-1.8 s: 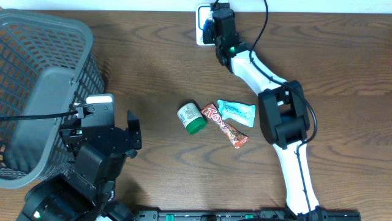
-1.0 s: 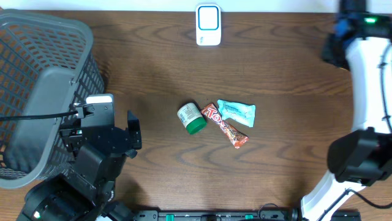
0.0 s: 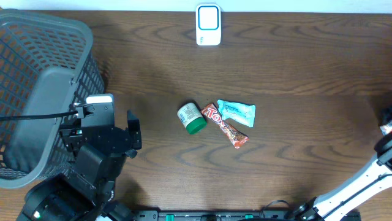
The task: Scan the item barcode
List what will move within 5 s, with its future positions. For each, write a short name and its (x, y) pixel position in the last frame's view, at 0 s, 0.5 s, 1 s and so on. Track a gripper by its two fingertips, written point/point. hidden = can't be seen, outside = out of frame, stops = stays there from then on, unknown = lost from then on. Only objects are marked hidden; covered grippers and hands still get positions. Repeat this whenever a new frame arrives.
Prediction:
robot's right gripper: (387, 123)/outside outside (297, 63)/(324, 80) (242, 106)/(272, 104) (234, 111)/(258, 121) (238, 109)/(250, 125) (240, 125)/(240, 125) (242, 115)/(252, 127) (245, 106)/(260, 121) (243, 108)/(253, 118) (249, 121)/(249, 121)

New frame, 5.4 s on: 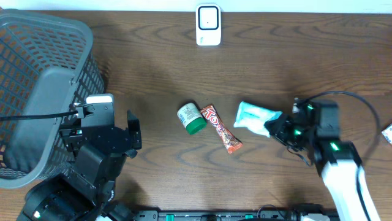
light blue wipes pack: (257, 119) (271, 134) (263, 126) (251, 144) (249, 146) (249, 144) (249, 144) (249, 144) (251, 142) (255, 138) (244, 138)
robot's right gripper: (268, 124)/(268, 124) (282, 146)/(282, 146) (271, 125)/(271, 125) (266, 156)/(266, 156) (254, 140)/(254, 140) (248, 122)/(265, 139) (235, 145)/(264, 140) (239, 162)/(262, 147) (238, 152)/(255, 136) (254, 147)/(254, 146) (228, 150)/(228, 150)

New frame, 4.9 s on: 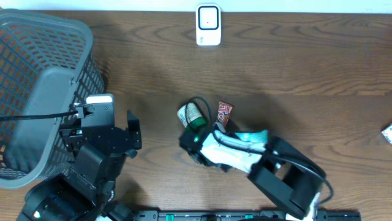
light blue wipes pack: (249, 141) (221, 130) (205, 119) (204, 112) (213, 102) (223, 90) (225, 55) (222, 27) (219, 11) hidden hidden
robot's right gripper: (241, 148)/(241, 148) (208, 134)/(208, 134) (212, 120)/(212, 120) (212, 113)/(212, 113) (222, 102)/(222, 102) (233, 94)/(233, 94) (232, 57)/(232, 57) (217, 19)/(217, 19) (218, 22)/(218, 22) (206, 25)/(206, 25) (205, 32)/(205, 32)

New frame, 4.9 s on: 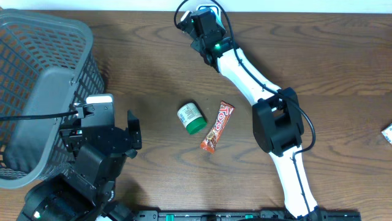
light blue wipes pack: hidden hidden hidden (361, 111) (369, 132) stops
red candy bar: (217, 127) (217, 127) (217, 127) (217, 127) (217, 127) (217, 127) (217, 127) (217, 127) (217, 127) (214, 132) (213, 135)
robot's right gripper: (205, 31)/(205, 31) (214, 45)/(214, 45) (298, 59)/(298, 59) (356, 102)/(356, 102) (362, 103)/outside (268, 81)/(294, 96) (215, 99)/(241, 104) (218, 111)/(239, 106) (216, 112)/(234, 104) (215, 114)/(226, 110) (231, 122)/(231, 122)

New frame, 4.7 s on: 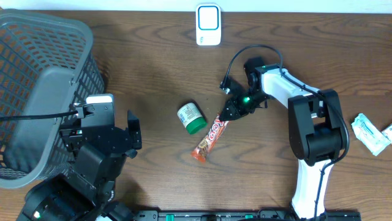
red candy bar: (211, 138) (214, 134) (215, 133) (215, 133) (215, 136) (245, 110) (278, 71) hidden (255, 92) (266, 76) (253, 80)
robot's right gripper: (222, 119)/(223, 119) (237, 114)/(237, 114) (230, 108)/(249, 112) (224, 119)/(248, 131) (224, 126)/(224, 126) (253, 97)/(253, 97) (286, 65)/(286, 65) (262, 94)/(262, 94) (254, 91)/(254, 91) (270, 66)/(270, 66) (257, 75)/(257, 75)

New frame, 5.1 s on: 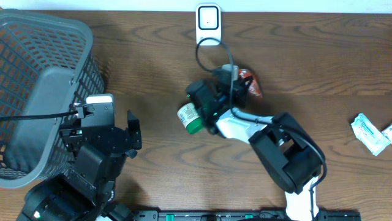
red candy bar: (249, 82) (239, 86) (235, 103) (235, 103) (235, 103) (233, 104) (230, 110) (229, 111) (229, 111) (228, 111) hidden
robot's right gripper: (251, 77)/(251, 77) (237, 77)/(249, 82) (207, 85)/(231, 91) (204, 90)/(212, 91) (227, 79)/(227, 79) (223, 103)/(223, 103) (225, 118)/(225, 118) (223, 101)/(223, 101) (222, 113)/(222, 113) (218, 107)/(218, 107) (209, 115)/(209, 115)

